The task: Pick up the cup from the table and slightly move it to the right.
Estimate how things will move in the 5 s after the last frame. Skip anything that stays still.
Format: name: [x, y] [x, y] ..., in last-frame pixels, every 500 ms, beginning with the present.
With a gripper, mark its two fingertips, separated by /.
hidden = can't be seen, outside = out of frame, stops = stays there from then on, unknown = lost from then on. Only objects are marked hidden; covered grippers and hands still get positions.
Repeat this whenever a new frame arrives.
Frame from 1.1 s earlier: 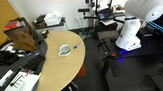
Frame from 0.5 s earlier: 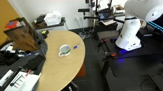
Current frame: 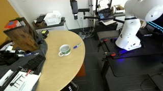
white and green cup: [65, 50] [65, 50] [65, 50] [65, 50] [65, 50] [65, 50] [64, 50] [64, 50] [63, 50] [64, 47] [66, 43]
gripper: [74, 14]/[76, 19] [68, 29]/[65, 34] [70, 36]/[66, 40] [70, 40]/[66, 45] [69, 41]/[65, 45] [69, 41]/[65, 45] [68, 43]/[64, 47] [68, 44]/[65, 47] [66, 46]/[66, 47] [67, 45]/[66, 45] [70, 39]/[69, 40]

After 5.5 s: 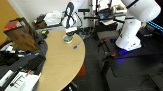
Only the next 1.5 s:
white and green cup: [68, 39] [70, 37] [72, 37] [73, 37]
gripper: [72, 37]/[71, 38] [75, 36]/[74, 37] [78, 37]/[76, 37] [79, 34]/[75, 35]

